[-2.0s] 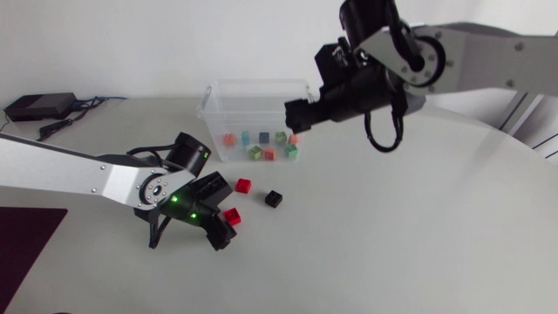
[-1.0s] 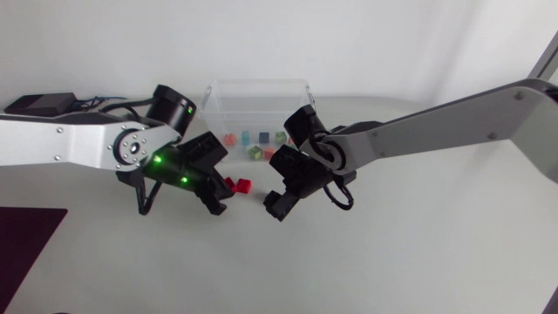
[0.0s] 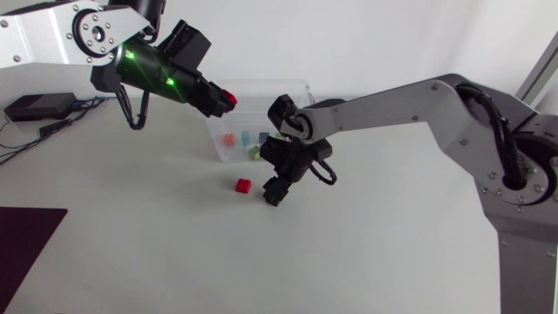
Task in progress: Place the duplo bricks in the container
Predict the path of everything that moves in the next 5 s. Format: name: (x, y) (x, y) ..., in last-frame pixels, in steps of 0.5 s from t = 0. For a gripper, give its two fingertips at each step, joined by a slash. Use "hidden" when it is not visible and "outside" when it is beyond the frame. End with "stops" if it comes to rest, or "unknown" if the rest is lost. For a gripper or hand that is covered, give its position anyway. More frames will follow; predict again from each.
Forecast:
red duplo brick: (227, 99) (226, 95) (225, 90) (227, 82) (230, 72) hidden (230, 151) hidden hidden hidden (228, 150)
red duplo brick: (243, 186) (243, 186) (243, 186) (243, 186) (243, 186) (243, 186) (243, 186) (243, 186) (243, 186) (245, 187) (235, 174)
black duplo brick: (273, 198) (273, 200) (273, 202) (282, 189) (296, 166) (307, 140) (303, 106) (299, 79) (296, 62) (296, 57) (285, 60)
robot's left gripper: (224, 105)/(233, 111) (220, 97)/(229, 103) (219, 94)/(228, 99) (225, 79)/(235, 83) (222, 65)/(232, 67) (222, 65)/(243, 69) (205, 98)/(238, 106) (224, 160)/(252, 169) (234, 184)/(260, 190) (241, 189)/(252, 192) (227, 176)/(237, 179)
robot's right gripper: (272, 203)/(283, 190) (268, 211)/(284, 191) (265, 208)/(273, 198) (281, 190)/(288, 183) (289, 175)/(297, 168) (298, 152)/(306, 146) (289, 100)/(299, 96) (288, 86)/(298, 83) (285, 69)/(296, 68) (285, 63)/(296, 63) (278, 68)/(289, 67)

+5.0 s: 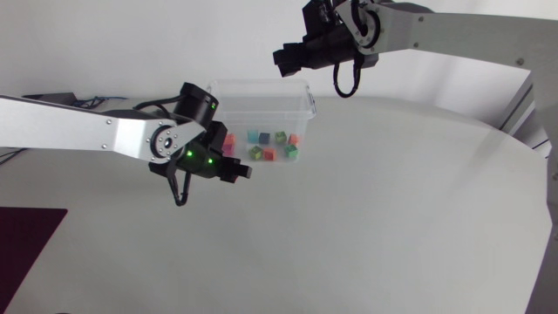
red duplo brick: (235, 174) (215, 133) (215, 94) (232, 80) hidden hidden (241, 148) stops
black duplo brick: (285, 60) (275, 143) (278, 153) stops
robot's left gripper: (227, 176)/(237, 179) (207, 137)/(219, 139) (206, 97)/(218, 98) (231, 79)/(243, 80) (230, 78)/(251, 80) (200, 75)/(234, 79) (132, 81)/(175, 87) (74, 108)/(126, 113) (54, 142)/(109, 147) (59, 173)/(110, 177) (73, 195)/(120, 197)
robot's right gripper: (278, 68)/(289, 67) (265, 84)/(289, 80) (277, 99)/(309, 92) (316, 171)/(346, 156) (327, 197)/(357, 180) (353, 189)/(387, 170) (403, 182)/(448, 163) (438, 181)/(492, 165) (450, 199)/(509, 182) (439, 198)/(493, 189) (433, 197)/(482, 195)

